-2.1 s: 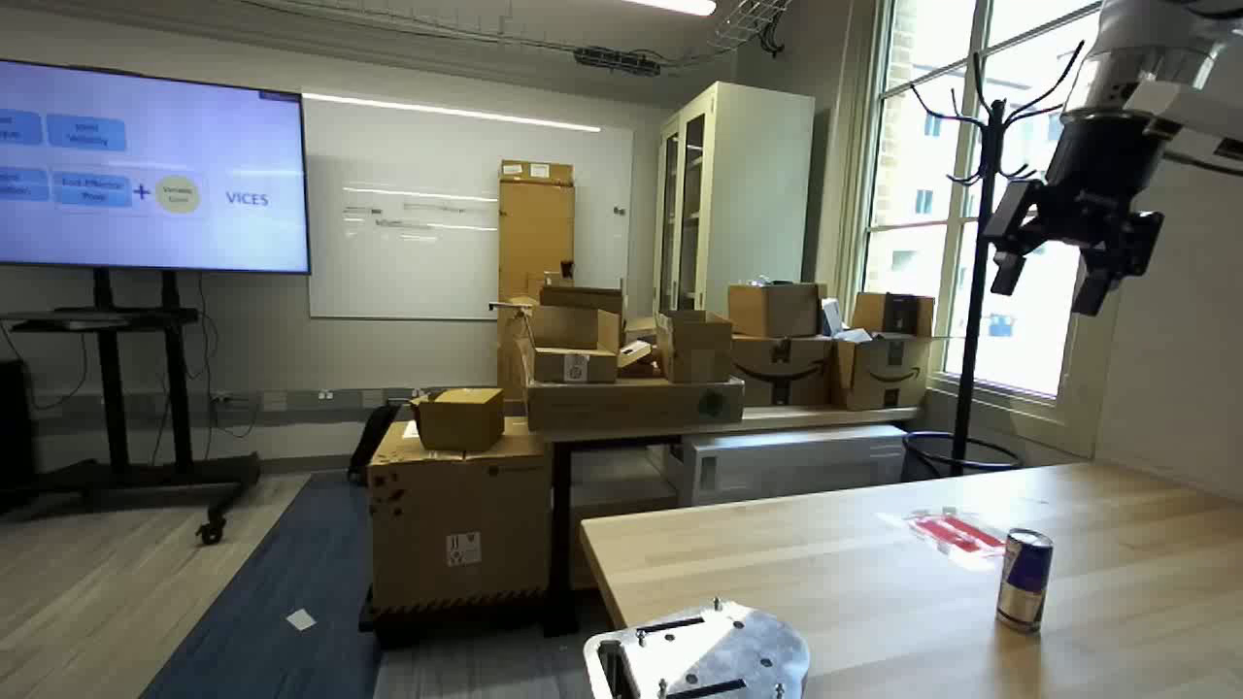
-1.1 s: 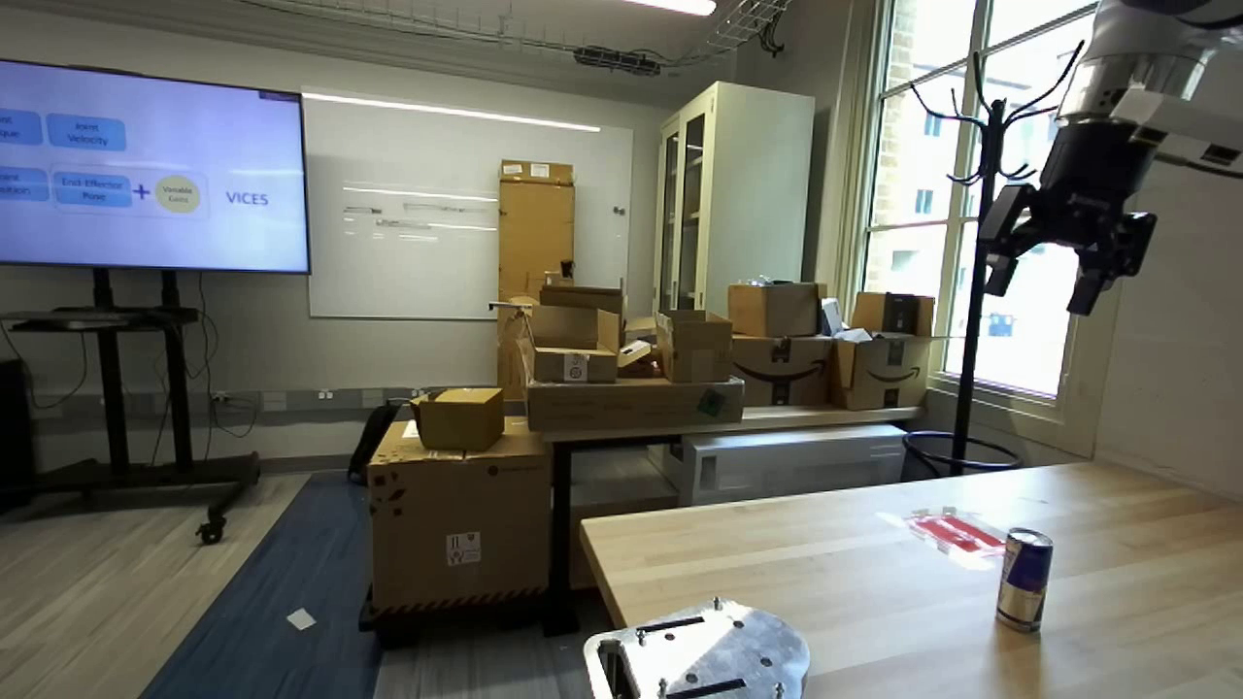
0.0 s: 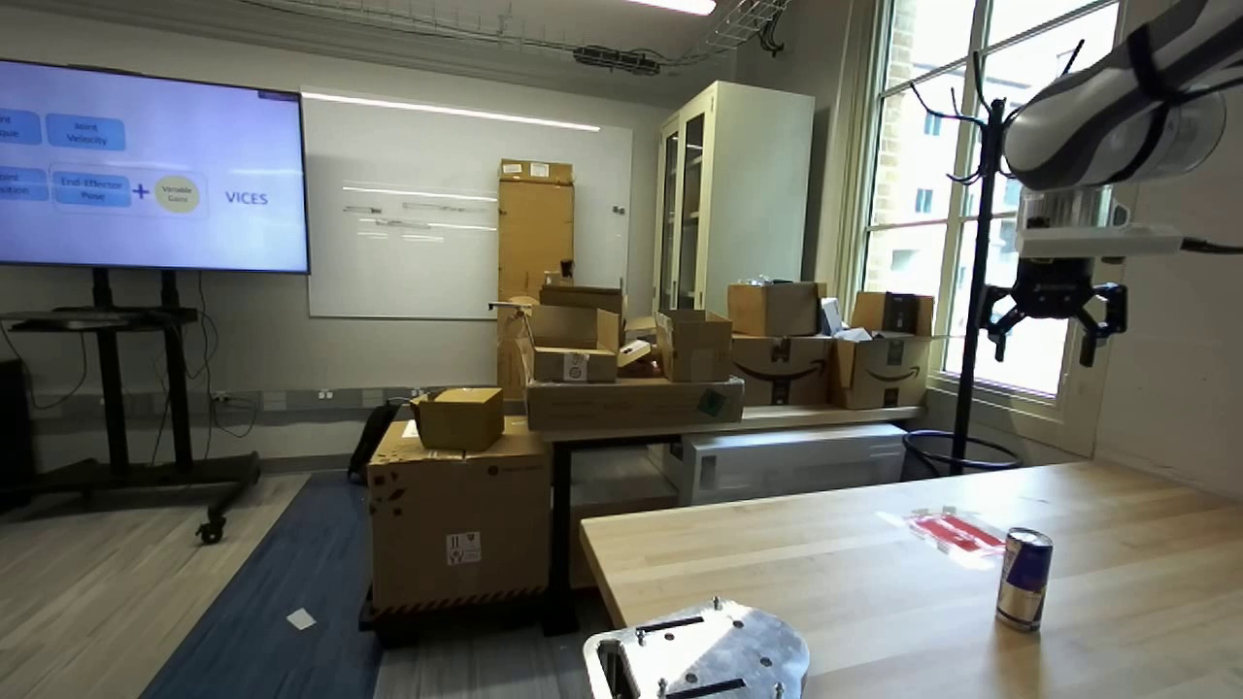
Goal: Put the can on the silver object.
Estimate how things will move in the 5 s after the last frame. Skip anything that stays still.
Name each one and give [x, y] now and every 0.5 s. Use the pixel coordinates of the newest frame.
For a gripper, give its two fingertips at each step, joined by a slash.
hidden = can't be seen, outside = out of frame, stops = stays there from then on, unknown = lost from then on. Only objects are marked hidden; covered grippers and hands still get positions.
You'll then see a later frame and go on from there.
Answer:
blue and silver drink can: [1023, 579] [1023, 579] [1023, 579] [1023, 579] [1023, 579] [1023, 579] [1023, 579] [1024, 579] [1025, 579] [1024, 516] [986, 444]
gripper: [1082, 367]/[1003, 365] [1067, 433]/[992, 429] [1058, 480]/[985, 469] [1051, 514]/[980, 501] [1058, 539]/[985, 527] [1069, 551]/[995, 538] [1070, 561]/[996, 548] [1057, 571]/[1009, 562] [1056, 571]/[1011, 562] [1053, 509]/[1009, 502] [1023, 427]/[982, 424]

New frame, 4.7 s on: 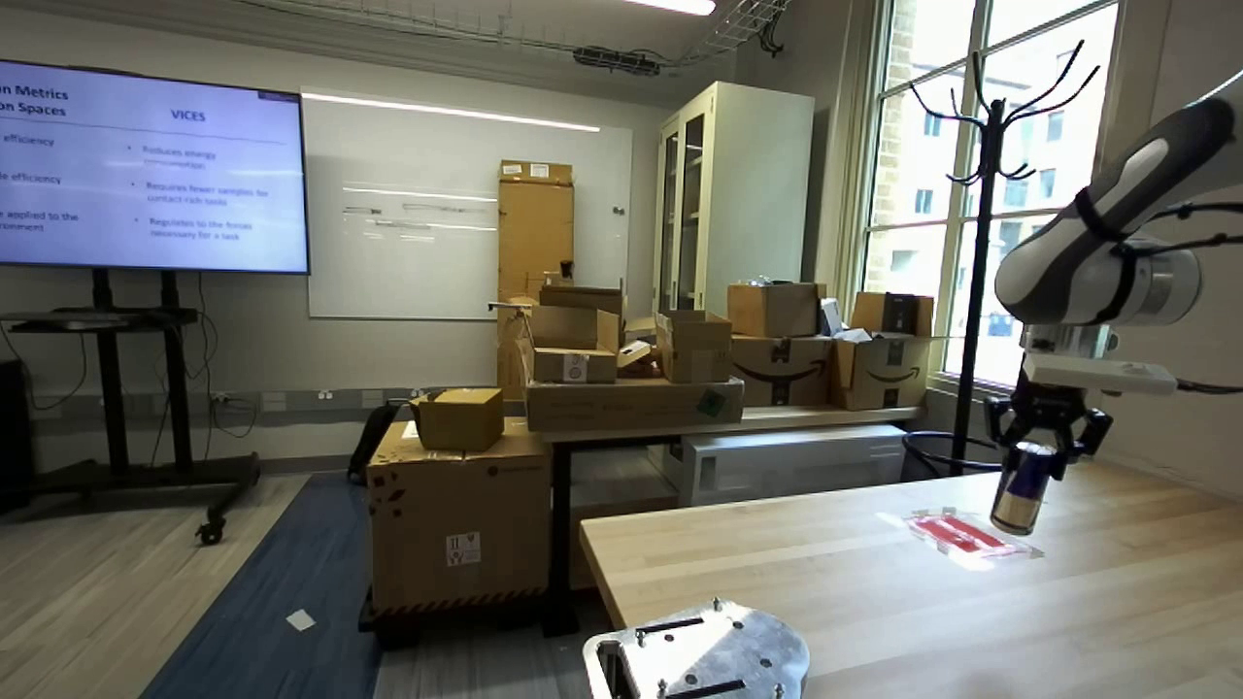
blue and silver drink can: [1022, 487] [967, 428] [899, 448] [838, 475] [806, 506] [775, 522] [749, 555] [733, 580] [724, 590] stops
gripper: [1053, 477]/[1010, 471] [995, 411]/[956, 410] [916, 411]/[881, 414] [865, 450]/[834, 460] [832, 485]/[803, 499] [797, 490]/[769, 504] [773, 530]/[745, 546] [757, 554]/[729, 570] [748, 566]/[721, 583] [743, 571]/[715, 587] [753, 536]/[710, 559]

